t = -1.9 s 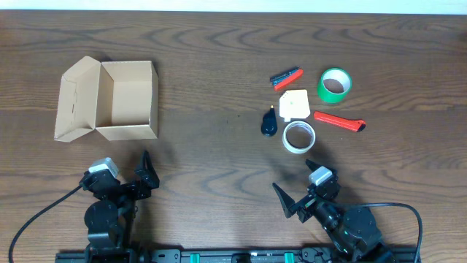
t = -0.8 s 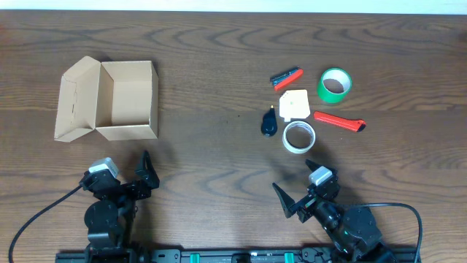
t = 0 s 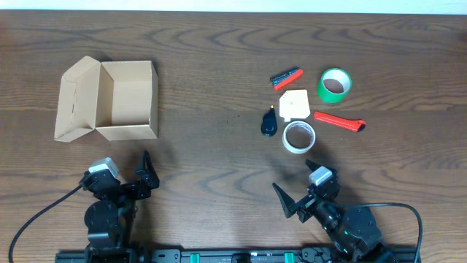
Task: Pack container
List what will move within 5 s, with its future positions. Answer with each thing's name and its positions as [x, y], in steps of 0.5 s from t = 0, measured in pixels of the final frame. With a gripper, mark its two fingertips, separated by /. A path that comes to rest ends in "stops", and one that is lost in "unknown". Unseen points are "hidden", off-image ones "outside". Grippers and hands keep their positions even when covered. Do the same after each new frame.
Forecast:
open cardboard box: [109, 100] [109, 100] [109, 100] [109, 100] [109, 100] [115, 98] [124, 95] [134, 91] [174, 96] [224, 103] [222, 108]
robot's left gripper: [112, 161]/[145, 152] [112, 161]/[145, 152] [112, 161]/[145, 152] [116, 160]/[149, 153] [113, 150]/[149, 144] [113, 93]/[151, 92] [134, 91]/[168, 93] [157, 96]/[158, 97] [210, 124]/[210, 125] [225, 138]/[225, 138] [222, 120]/[224, 153]

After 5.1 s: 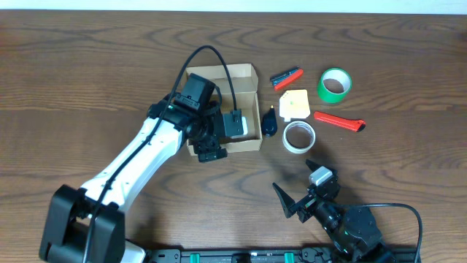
green tape roll: [334, 85] [334, 85] [334, 85] [334, 85] [334, 85] [333, 85] [333, 85] [317, 77] [297, 67] [277, 57] [253, 75]
robot's left gripper: [221, 119]/[226, 152] [183, 125]/[214, 153] [145, 155]/[185, 176] stops
robot's right gripper: [275, 184]/[306, 162] [275, 184]/[306, 162] [275, 184]/[306, 162] [275, 184]/[305, 162] [276, 181]/[304, 168] [298, 107]/[334, 100] [312, 80]/[343, 75] [312, 86]/[330, 82] [323, 74]/[323, 74] [271, 48]/[272, 48] [211, 96]/[212, 96]

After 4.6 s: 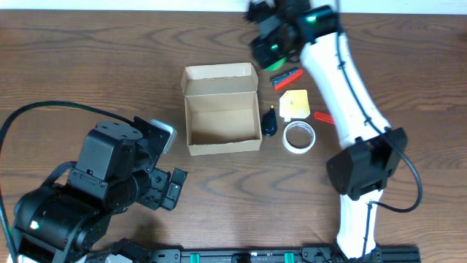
green tape roll: [273, 55] [248, 81] [222, 107] [212, 116] [207, 123] stops
white tape roll: [298, 137] [298, 137] [298, 137] [298, 137] [298, 137] hidden hidden [298, 137] [298, 137] [282, 120] [266, 102]
robot's right gripper: [253, 56]/[253, 55] [205, 107]/[206, 106] [199, 117]/[200, 117] [198, 114]/[199, 114] [186, 116]/[204, 112] [182, 112]/[216, 103] [253, 96]/[290, 89] [286, 126]/[315, 123] [297, 136]/[320, 135] [305, 137]/[309, 137] [309, 125]/[309, 125]

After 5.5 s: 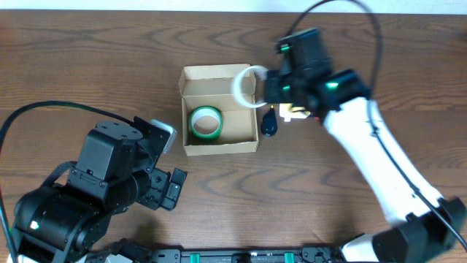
white tape roll: [251, 86] [220, 110] [214, 114] [208, 121] stops
robot's right gripper: [265, 87]/[265, 87] [235, 113]/[235, 113] [230, 116]/[230, 116] [225, 122]/[225, 122] [224, 121]/[224, 121] [215, 117]/[224, 118] [213, 116]/[229, 116] [273, 68]/[304, 73] [282, 92]/[315, 92] [280, 102]/[311, 98] [280, 107]/[310, 102]

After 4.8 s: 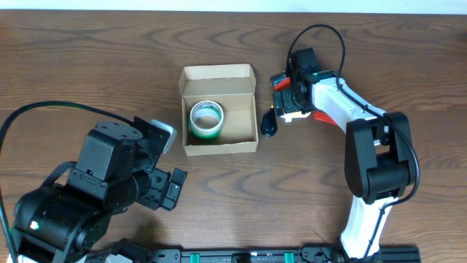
yellow sticky note pack: [294, 104] [294, 104] [295, 96] [283, 79] [243, 88] [225, 114] [219, 112] [220, 105] [219, 107] [214, 111] [208, 115]
robot's right gripper: [280, 107]/[311, 102] [282, 107]/[307, 103] [285, 101]/[310, 97] [279, 68]/[306, 65] [232, 93]/[259, 82] [215, 115]/[240, 104] [209, 114]/[234, 102] [211, 106]/[236, 95] [216, 110]/[241, 97] [207, 112]/[231, 99] [193, 115]/[221, 97]

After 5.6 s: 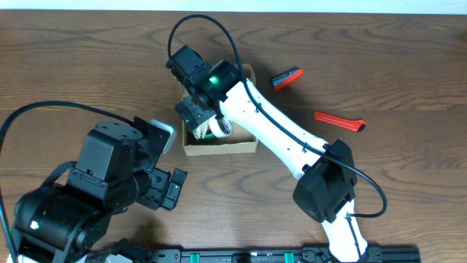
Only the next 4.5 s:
red utility knife: [339, 121] [339, 121] [339, 121] [339, 121] [339, 121] [340, 122] [339, 121] [332, 116] [292, 105] [240, 124]
robot's right gripper: [192, 116]/[223, 96] [261, 69]/[298, 63] [326, 68]/[362, 69] [320, 97]/[351, 90] [318, 125]/[342, 110] [322, 124]/[337, 114] [329, 114]/[332, 112] [324, 102]/[328, 101] [265, 91]/[267, 87] [210, 133]/[209, 128]

